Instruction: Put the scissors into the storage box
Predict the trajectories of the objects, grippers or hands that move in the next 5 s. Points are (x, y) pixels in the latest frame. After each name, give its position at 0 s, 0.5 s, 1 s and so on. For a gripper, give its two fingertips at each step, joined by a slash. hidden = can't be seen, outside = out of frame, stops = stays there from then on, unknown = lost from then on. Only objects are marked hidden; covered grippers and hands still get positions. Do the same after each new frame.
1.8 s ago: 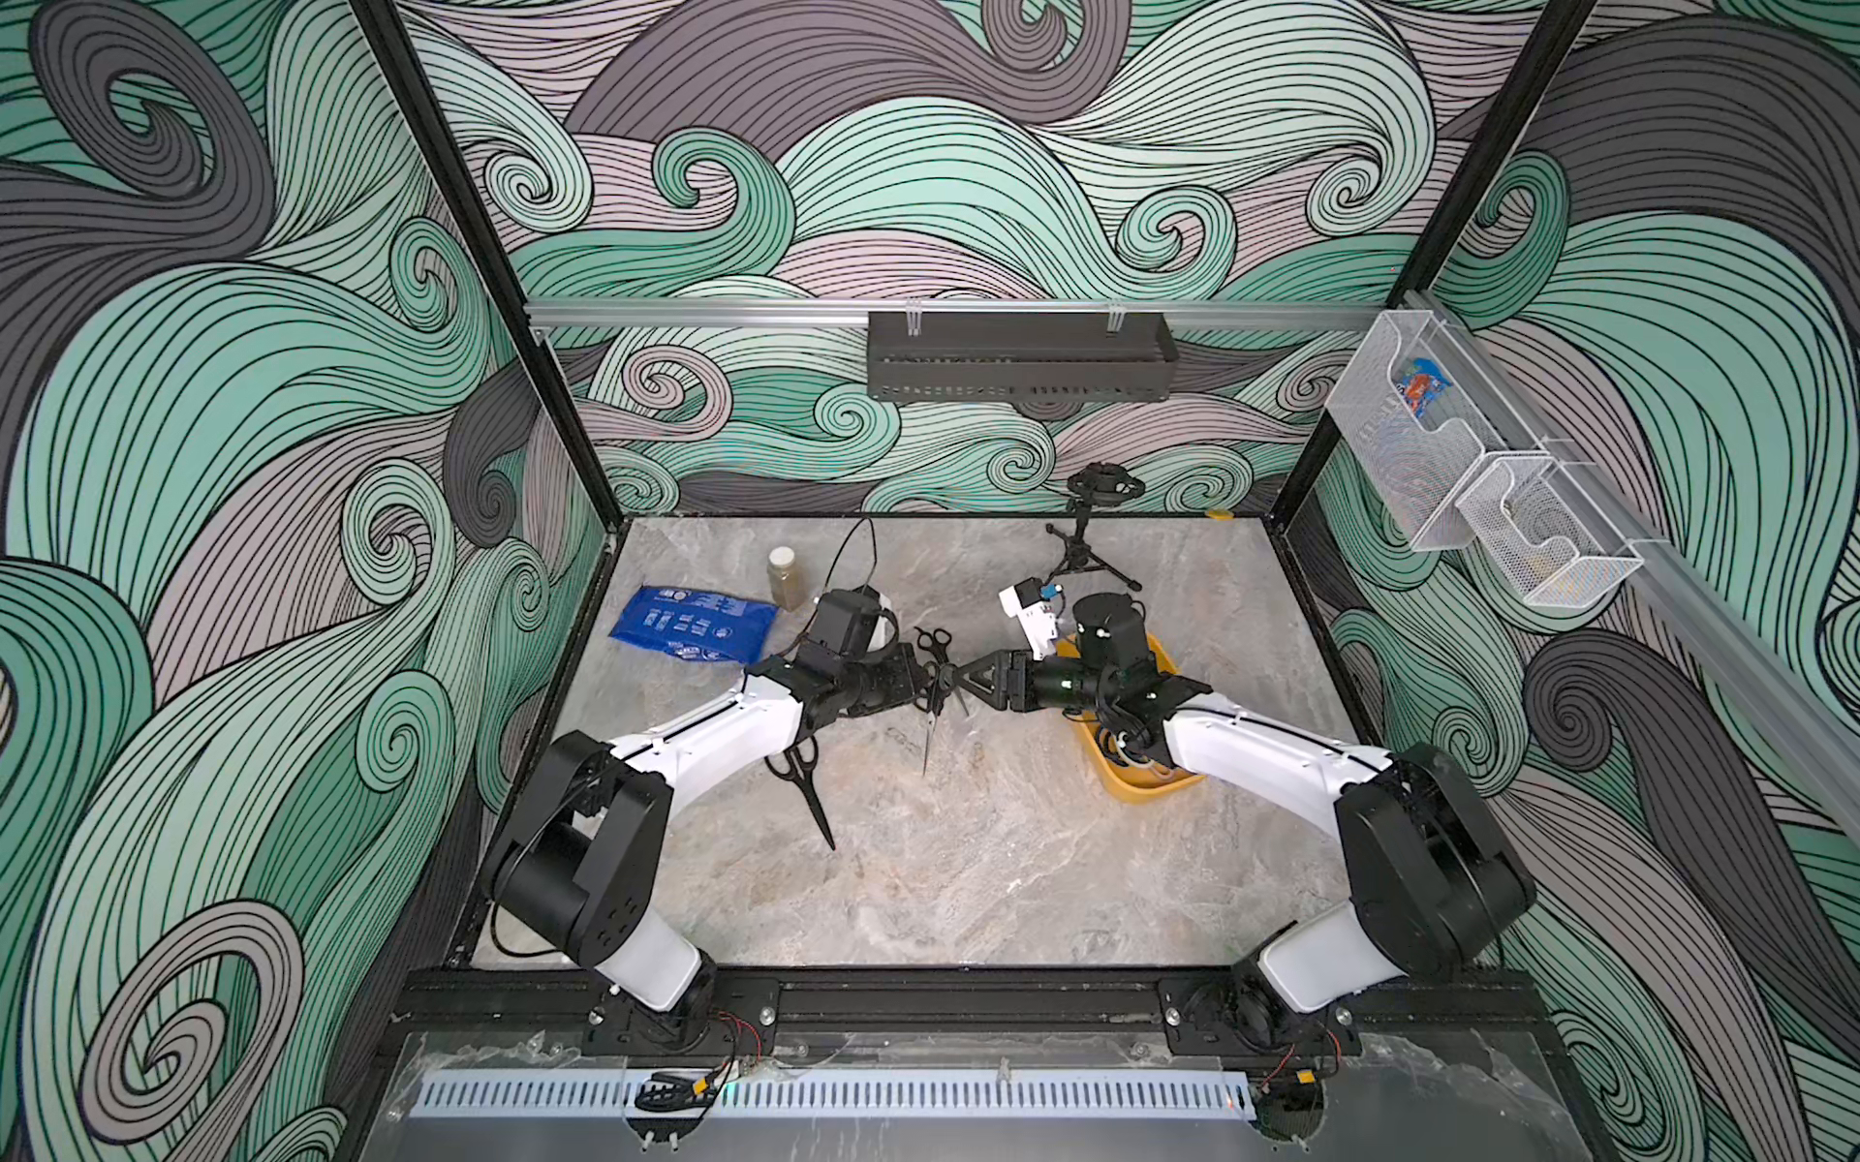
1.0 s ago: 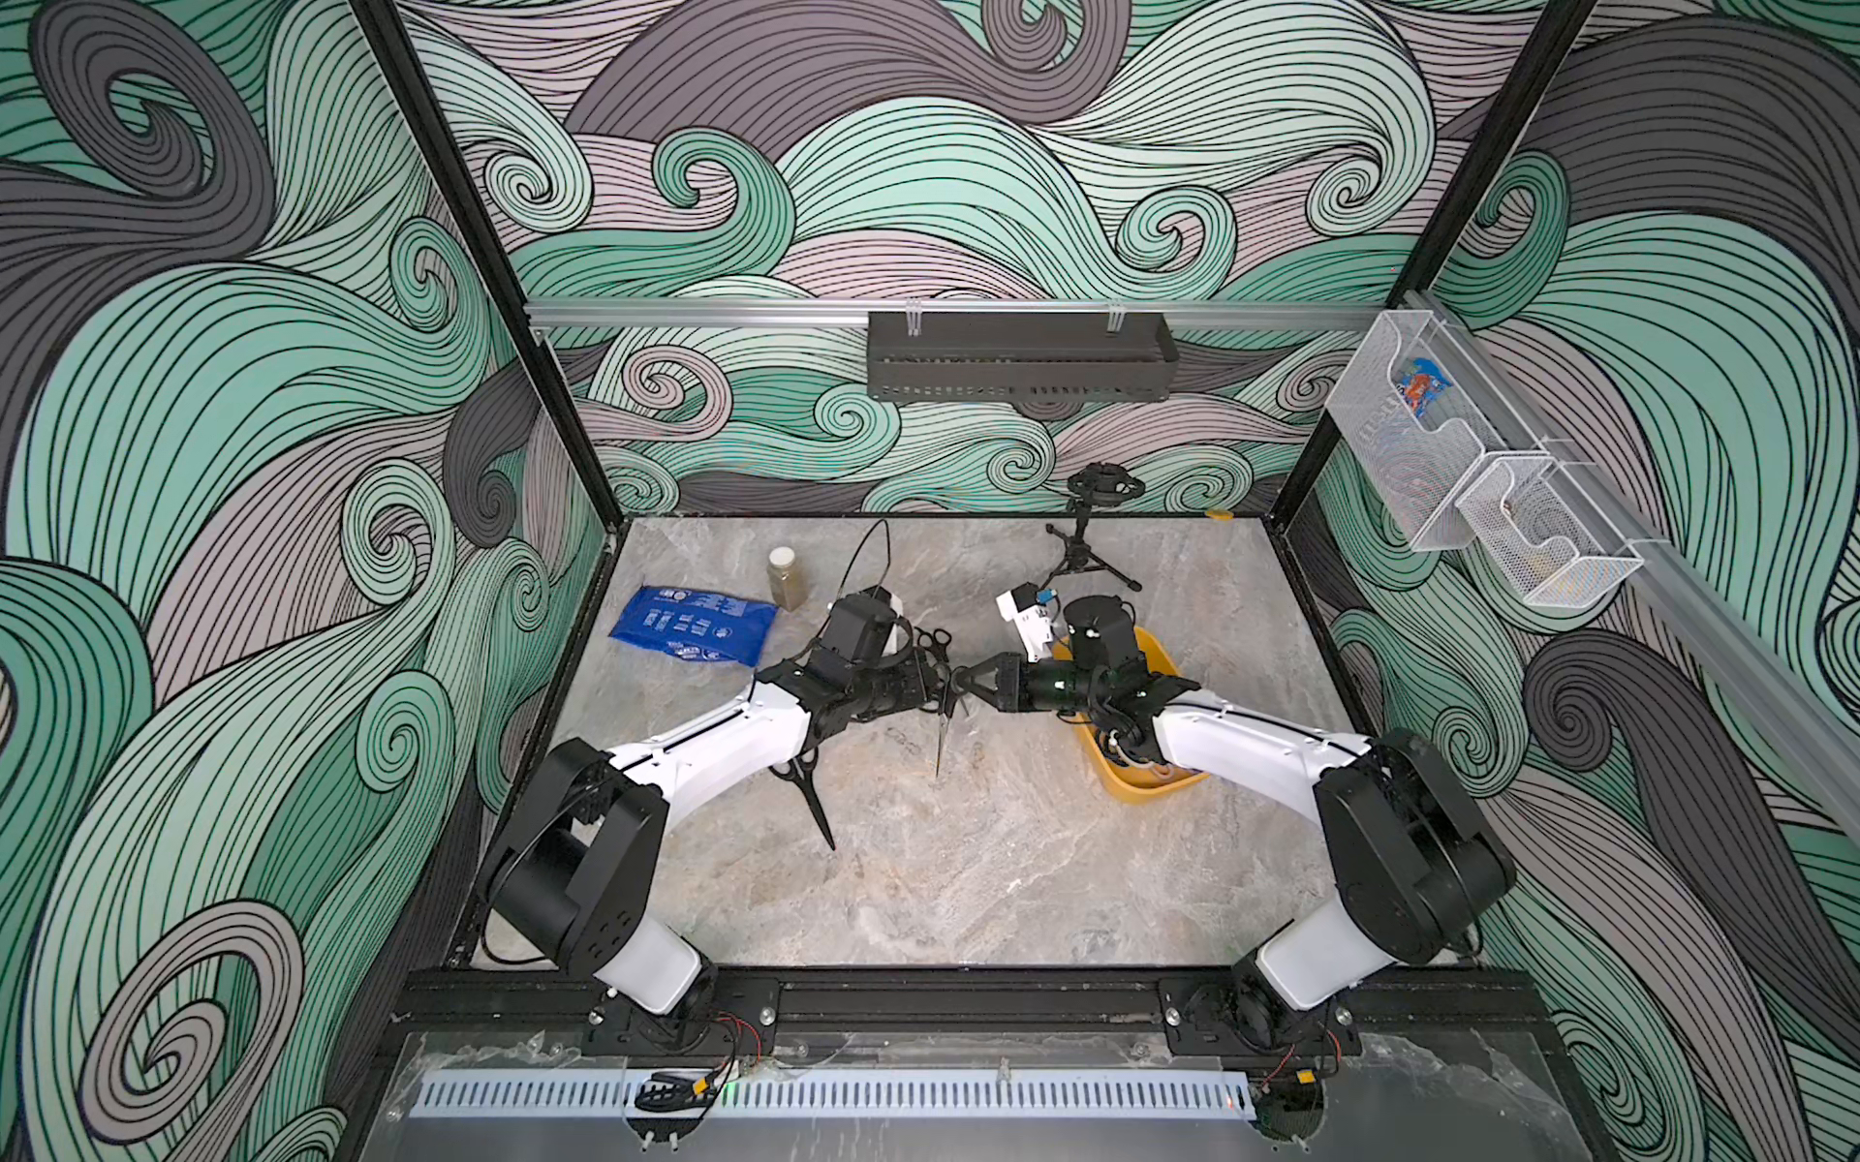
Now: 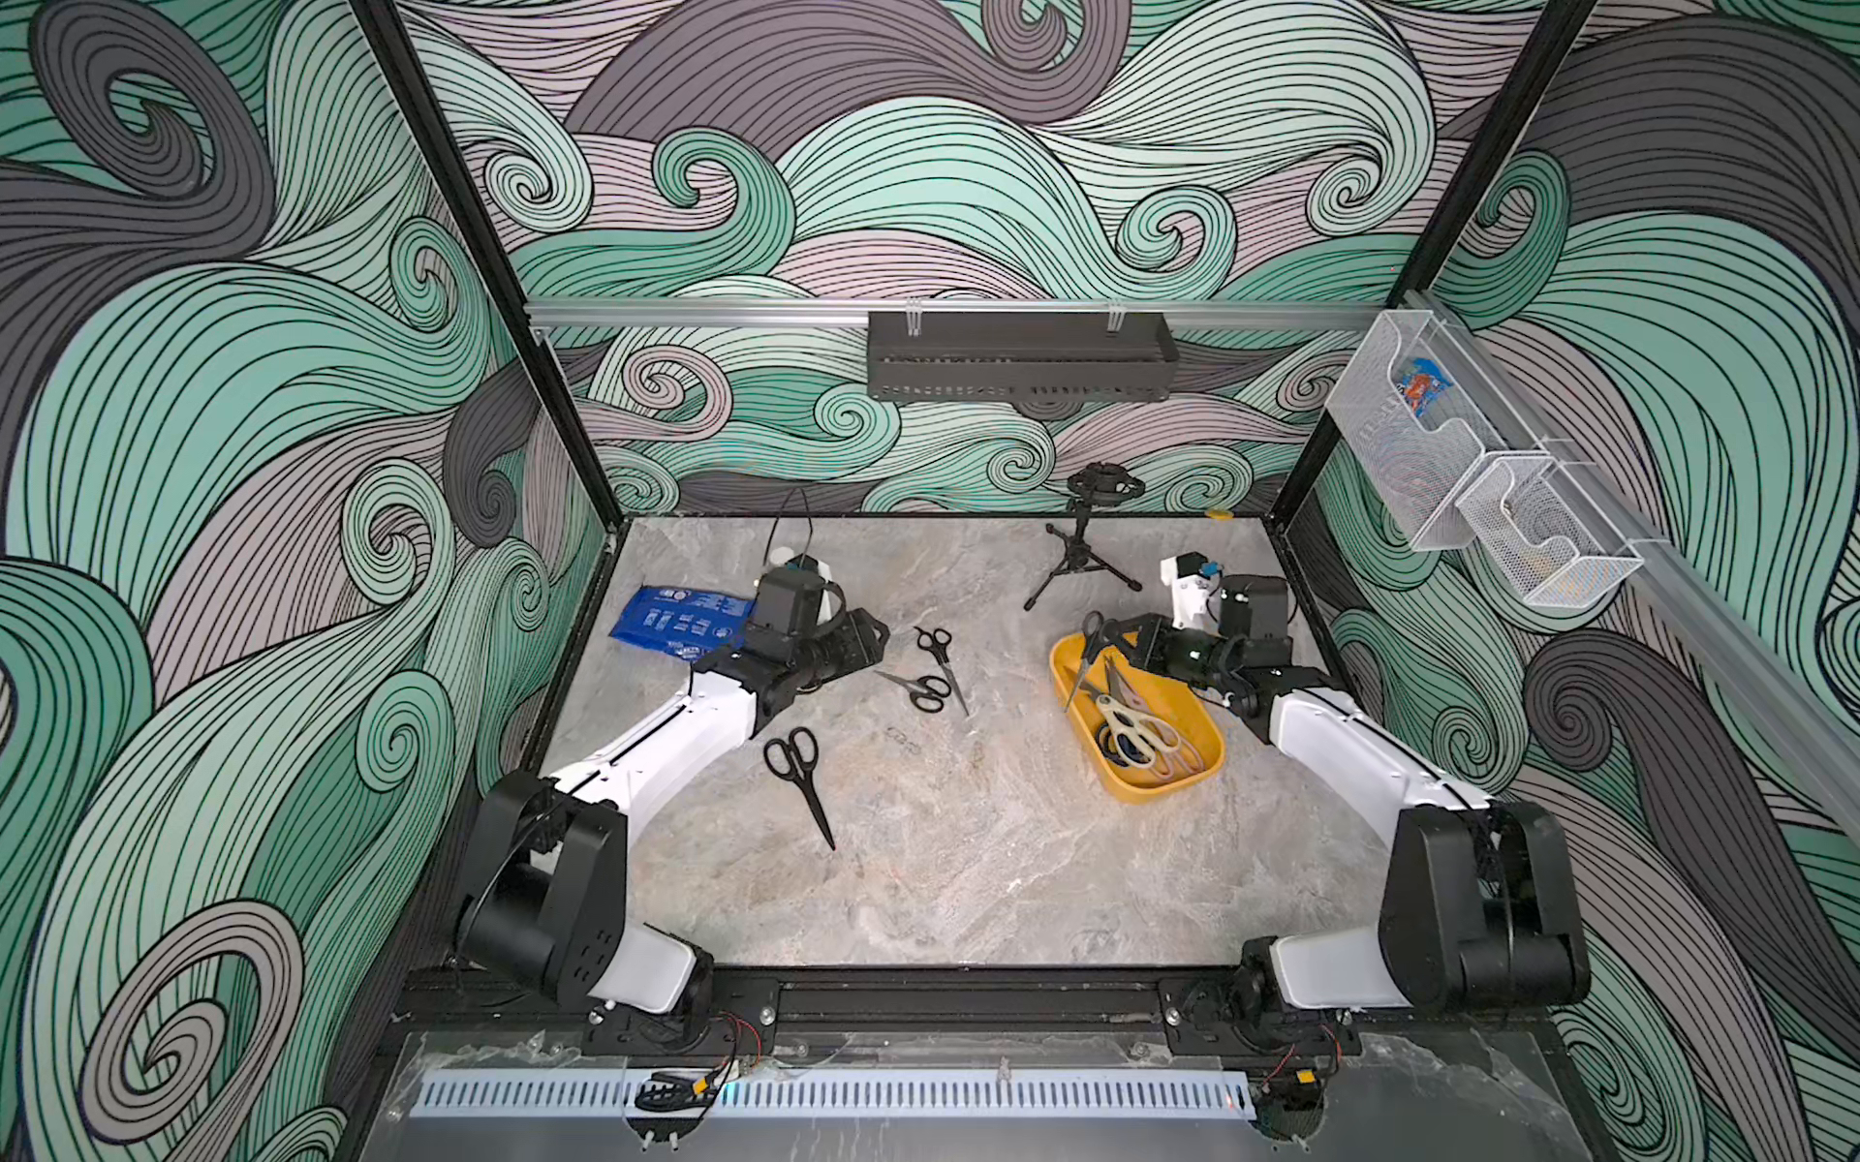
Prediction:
dark-handled scissors with silver blades: (1090, 651) (1098, 674) (1103, 694) stops
left gripper: (886, 645)/(883, 625) (856, 657)/(850, 638) (822, 675)/(813, 657) (785, 718)/(780, 697) (770, 765)/(783, 742) (771, 778)/(785, 756) (773, 775)/(785, 757) (775, 772)/(785, 758) (776, 768)/(785, 757) (776, 765)/(785, 756) (802, 751)/(808, 741)
right gripper: (1101, 627)/(1104, 636) (1107, 648)/(1109, 656) (1113, 657)/(1116, 669) (1104, 646)/(1111, 667) (1063, 661)/(1072, 684) (1061, 674)/(1072, 697) (1061, 674)/(1072, 697) (1061, 674)/(1072, 697) (1061, 674)/(1072, 697) (1061, 674)/(1072, 697) (1027, 675)/(1038, 696)

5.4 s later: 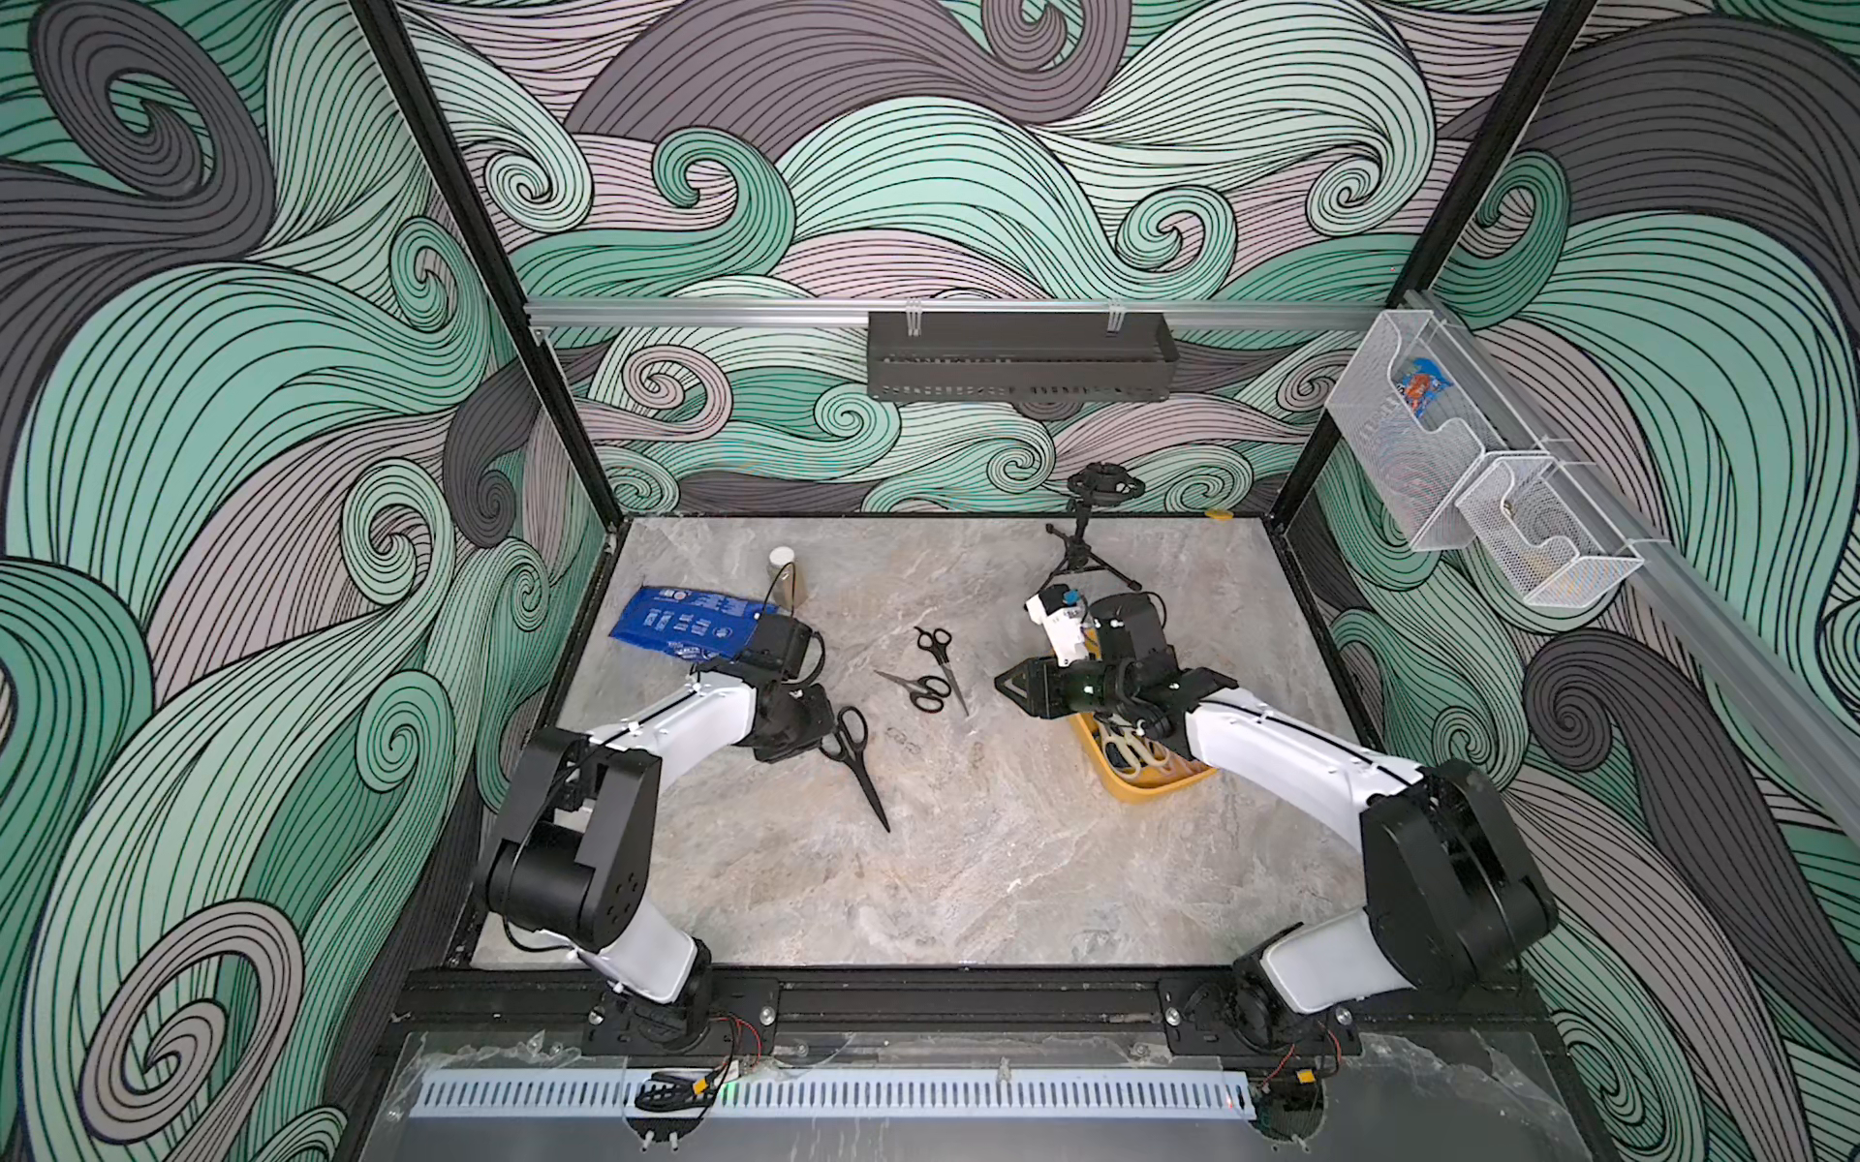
large black scissors: (854, 758) (881, 749) (901, 744) (914, 736) (928, 728) (987, 703) (1092, 669) (1101, 697) stops
left gripper: (828, 738)/(831, 726) (854, 726)/(857, 715) (875, 720)/(875, 712) (880, 715)/(879, 702) (886, 709)/(884, 692) (881, 696)/(878, 677) (864, 678)/(861, 660) (867, 687)/(864, 666) (878, 697)/(876, 677) (901, 703)/(903, 682) (936, 709)/(945, 688)
right gripper: (994, 677)/(1003, 694) (927, 712)/(933, 729) (910, 715)/(915, 732) (922, 710)/(927, 724) (934, 706)/(938, 716) (995, 688)/(998, 696) (1103, 661)/(1106, 669) (1106, 676)/(1109, 688) (1113, 662)/(1116, 684) (1113, 652)/(1116, 676) (1090, 657)/(1096, 680)

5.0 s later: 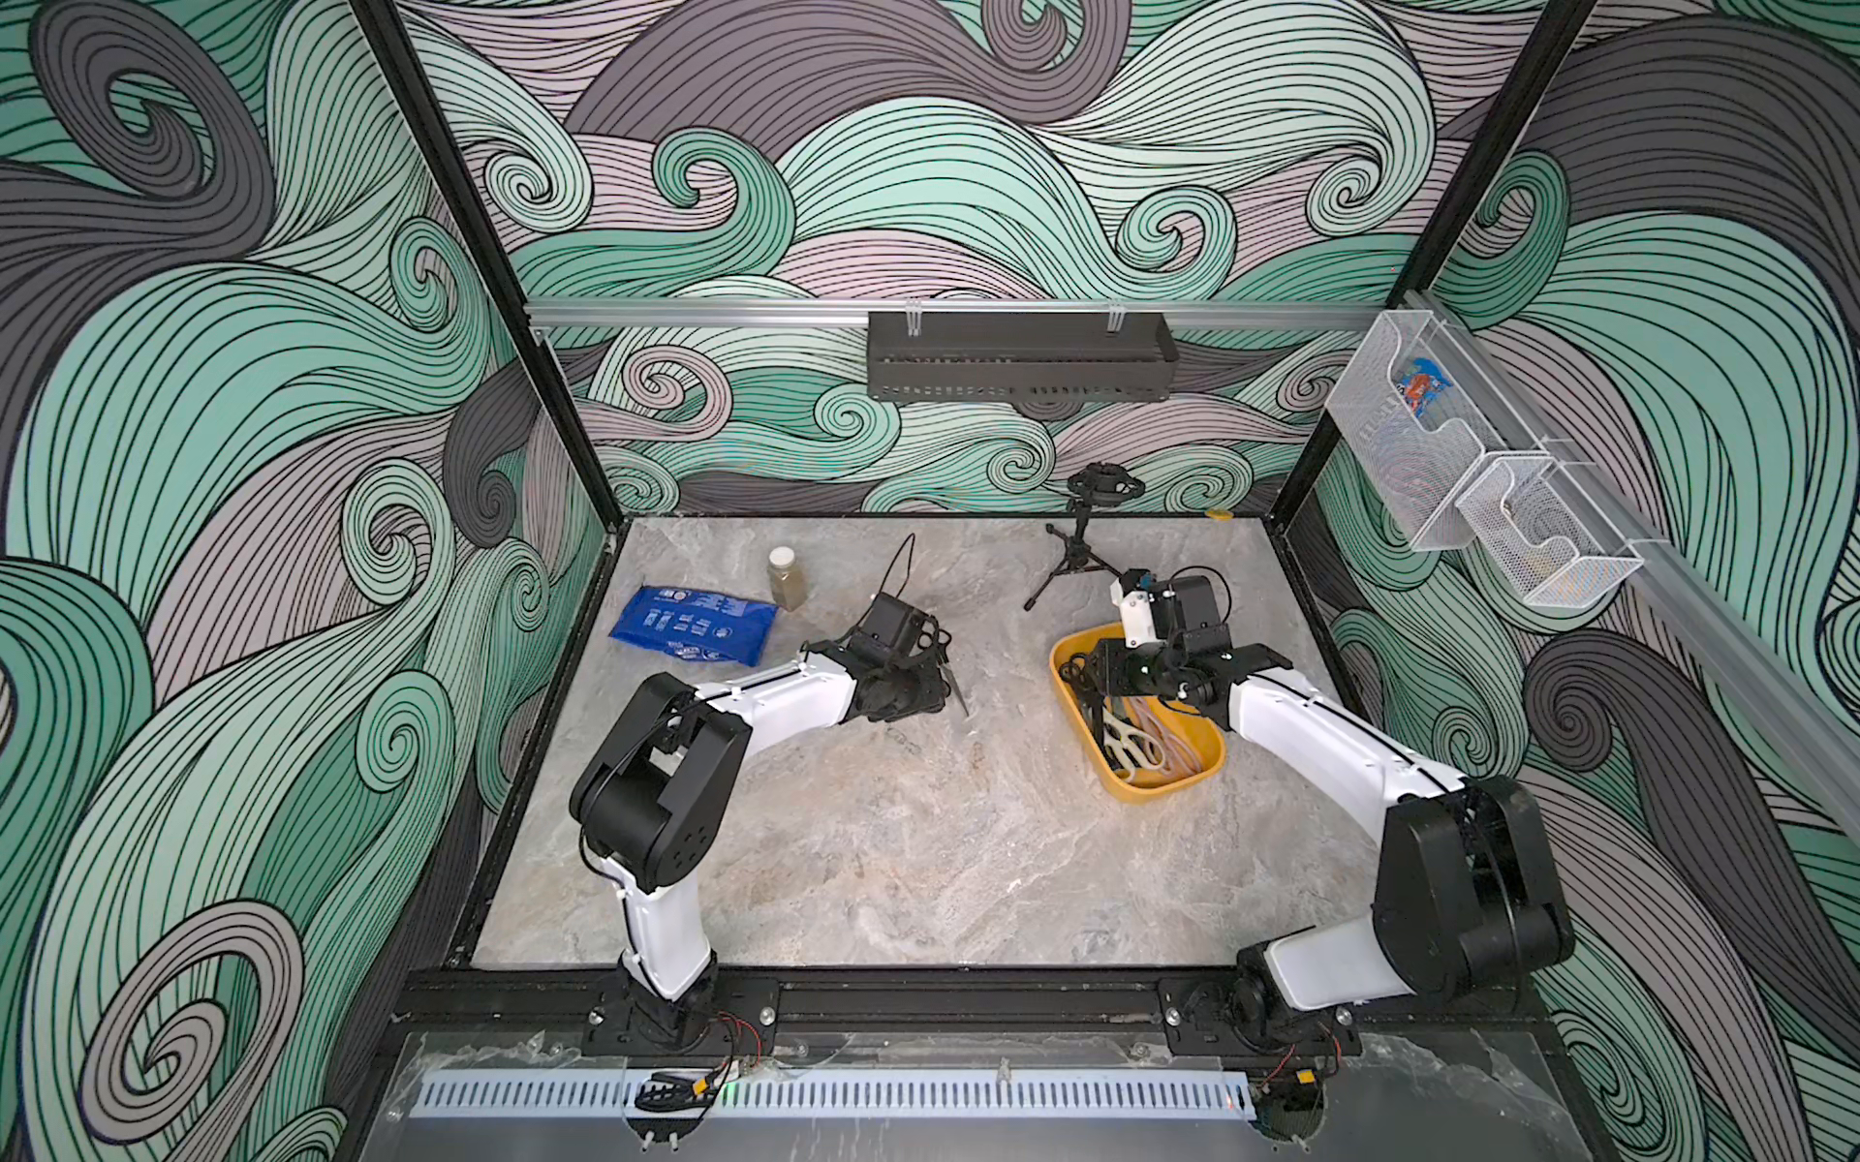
left gripper: (936, 709)/(945, 688) (944, 706)/(955, 688) (928, 719)/(943, 703) (904, 720)/(922, 709) (883, 713)/(908, 708) (882, 725)/(914, 722) (891, 725)/(917, 723) (895, 723)/(907, 720) (902, 720)/(914, 717) (913, 721)/(923, 716) (926, 719)/(932, 709)
right gripper: (1090, 657)/(1096, 680) (1090, 657)/(1096, 680) (1090, 657)/(1096, 680) (1090, 657)/(1096, 680) (1090, 657)/(1096, 680) (1089, 657)/(1095, 680) (1087, 657)/(1093, 680) (1087, 657)/(1093, 680) (1058, 649)/(1066, 671) (1020, 661)/(1027, 679) (978, 688)/(984, 702)

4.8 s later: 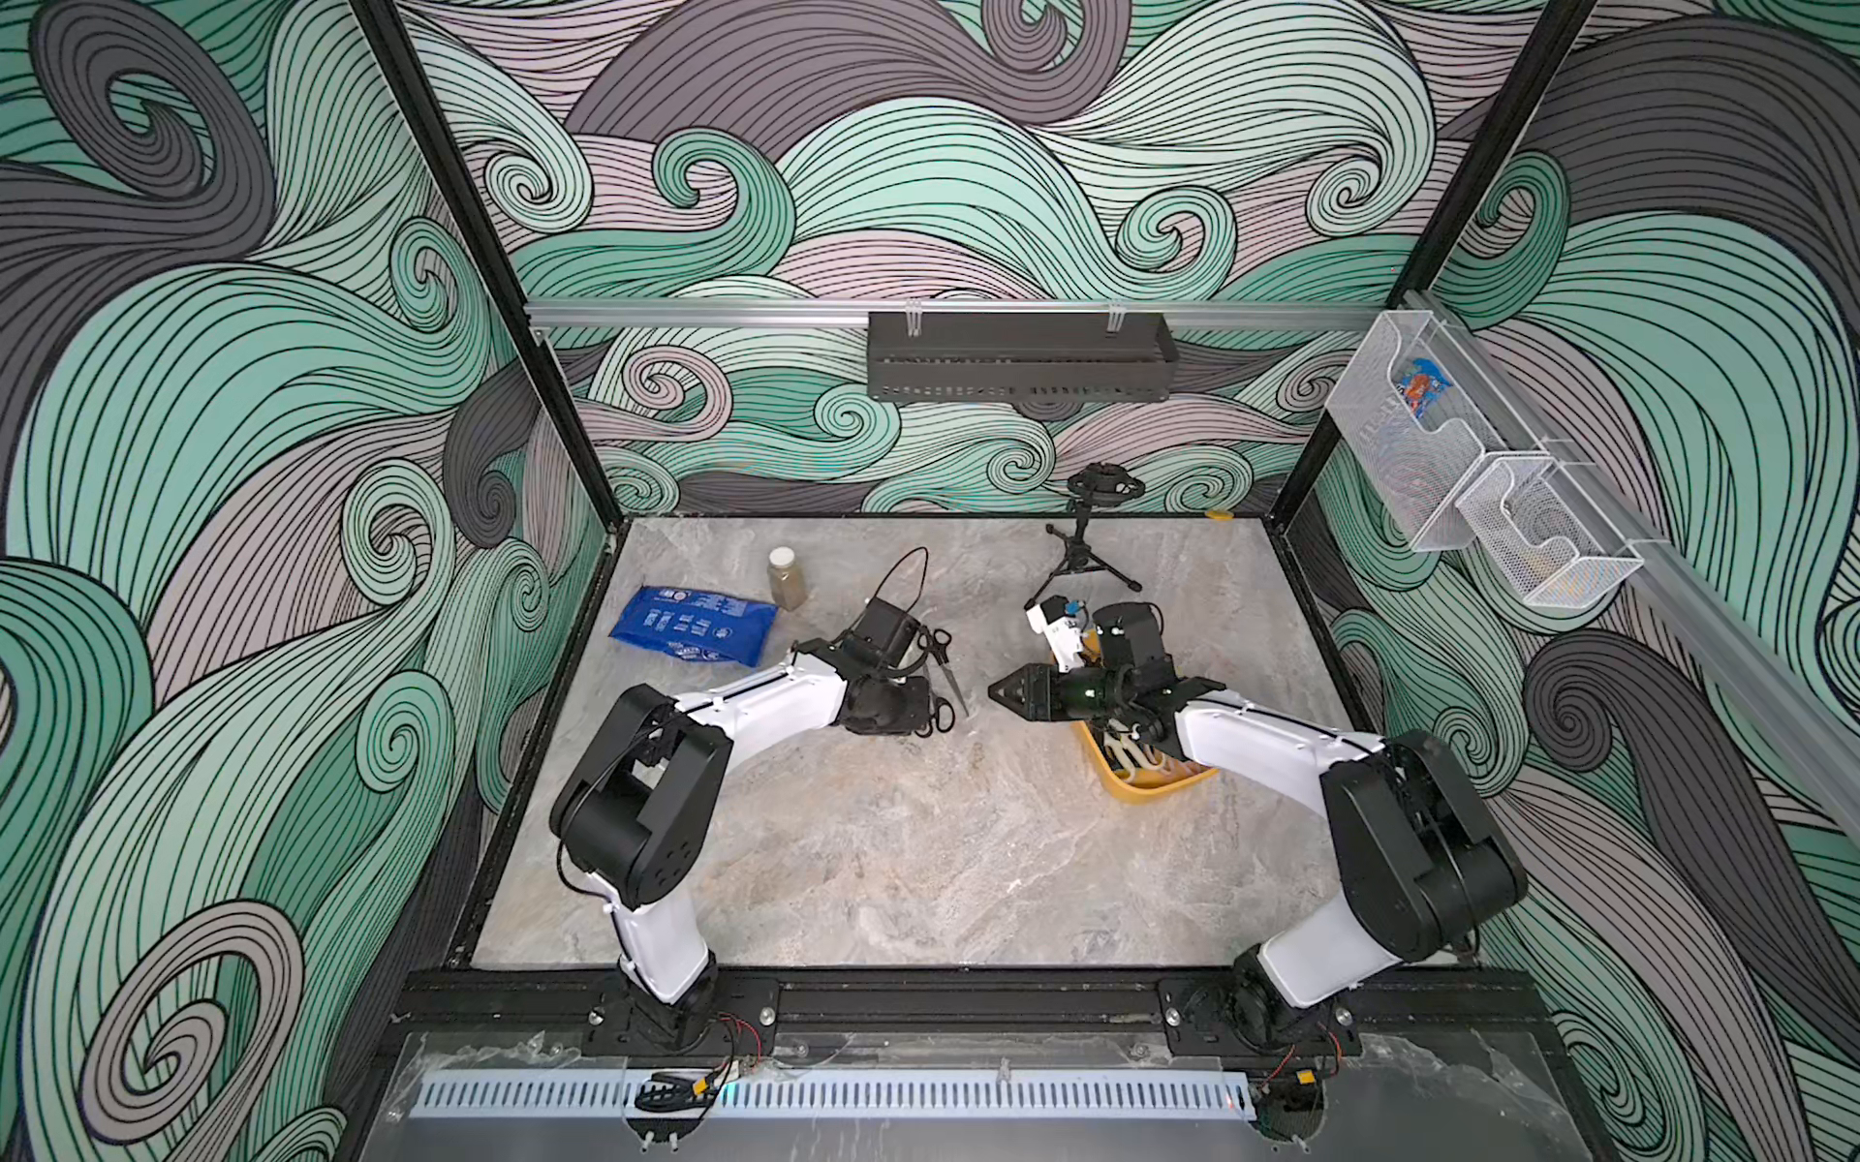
small black-handled scissors: (924, 700) (939, 682) (945, 676) (947, 674) (1014, 633) (1119, 677) (1121, 693) stops
left gripper: (921, 726)/(930, 718) (934, 708)/(935, 697) (938, 705)/(937, 690) (945, 709)/(942, 686) (889, 677)/(883, 659) (886, 671)/(881, 654) (888, 671)/(887, 652) (908, 661)/(915, 645) (926, 653)/(950, 645) stops
right gripper: (988, 686)/(994, 700) (962, 691)/(968, 705) (953, 686)/(958, 698) (953, 686)/(956, 694) (1029, 645)/(1032, 654) (1133, 688)/(1136, 697) (1129, 697)/(1134, 714) (1141, 675)/(1149, 699) (1144, 653)/(1156, 679) stops

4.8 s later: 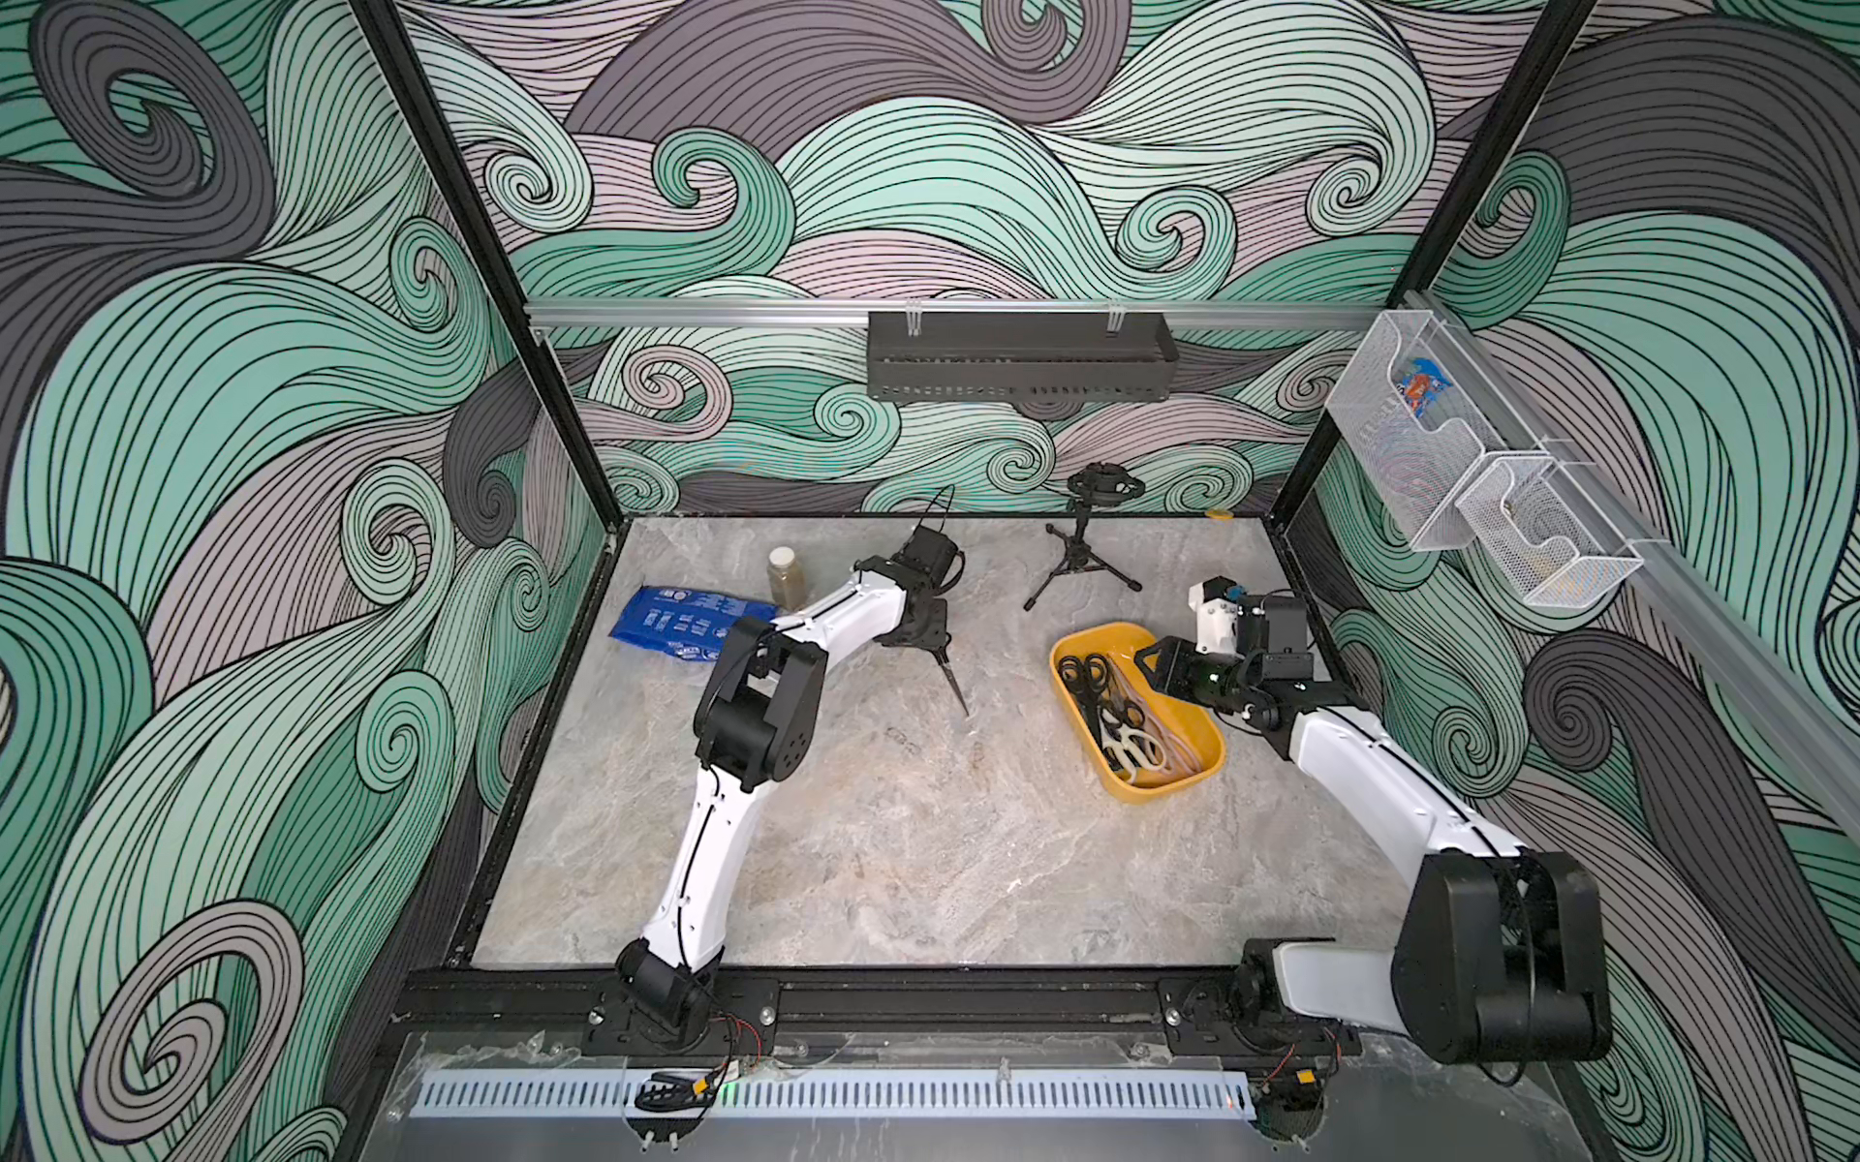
slim black scissors: (942, 662) (940, 662) (933, 669) (928, 677) (936, 677) (945, 703) (950, 691) stops
right gripper: (1136, 651)/(1148, 677) (1134, 651)/(1146, 677) (1132, 645)/(1143, 672) (1124, 644)/(1135, 668) (1067, 633)/(1075, 654) (991, 668)/(997, 683) (956, 683)/(962, 697) stops

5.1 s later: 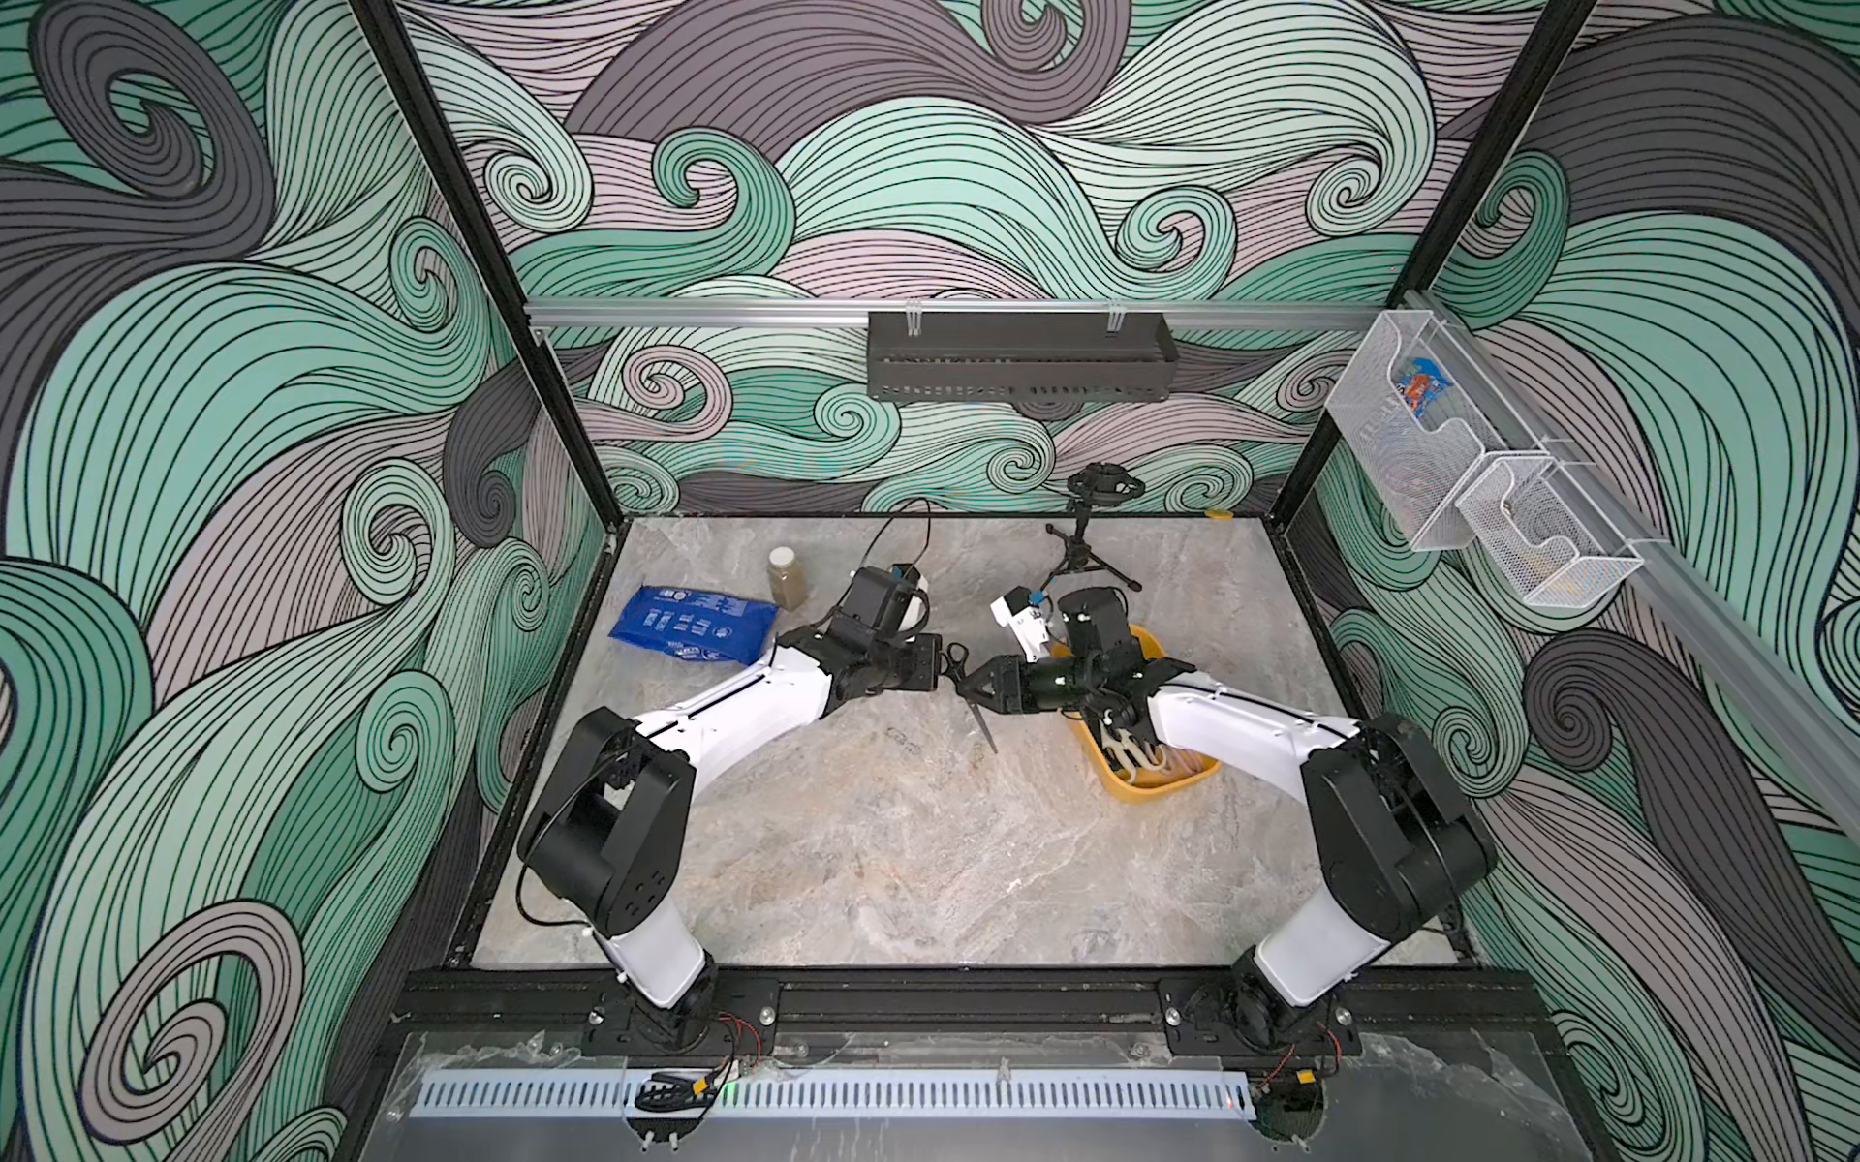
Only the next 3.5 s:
slim black scissors: (965, 688) (965, 691) (1043, 656) (1095, 668) (1113, 703) stops
left gripper: (947, 671)/(947, 659) (947, 676)/(947, 654) (933, 655)/(932, 634) (883, 649)/(877, 630) (826, 653)/(817, 635) (784, 673)/(773, 648) (760, 709)/(746, 662) (772, 720)/(762, 661)
right gripper: (956, 680)/(962, 697) (959, 682)/(962, 692) (1043, 649)/(1046, 658) (1100, 665)/(1103, 674) (1130, 691)/(1132, 709) (1169, 648)/(1165, 685) (1184, 672)/(1176, 733) (1181, 652)/(1170, 712)

